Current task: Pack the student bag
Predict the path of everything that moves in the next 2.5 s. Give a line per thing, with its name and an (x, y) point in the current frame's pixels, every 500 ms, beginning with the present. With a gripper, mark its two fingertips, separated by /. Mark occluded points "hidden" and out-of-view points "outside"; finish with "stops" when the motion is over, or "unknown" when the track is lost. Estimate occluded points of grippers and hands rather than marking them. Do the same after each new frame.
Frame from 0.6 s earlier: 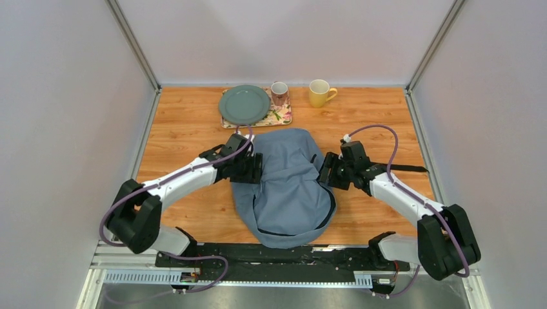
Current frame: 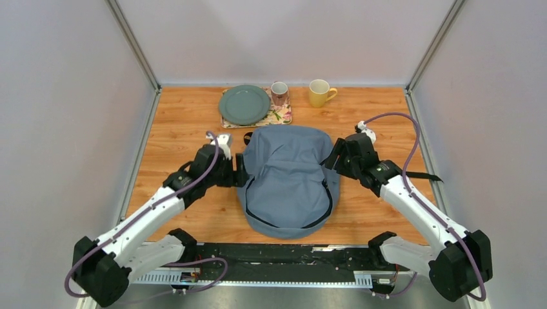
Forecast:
blue-grey backpack: (288, 181) (285, 181) (274, 171) stops
robot's left gripper: (231, 175)/(249, 176) (241, 206)/(255, 205) (245, 206)/(258, 205) (226, 192)/(243, 189) (207, 188)/(226, 183) (196, 182)/(217, 177)
robot's right gripper: (326, 162)/(340, 167) (319, 179)/(332, 188) (303, 159)/(317, 165) (325, 152)/(341, 159) (327, 147)/(346, 156) (327, 141)/(348, 149)

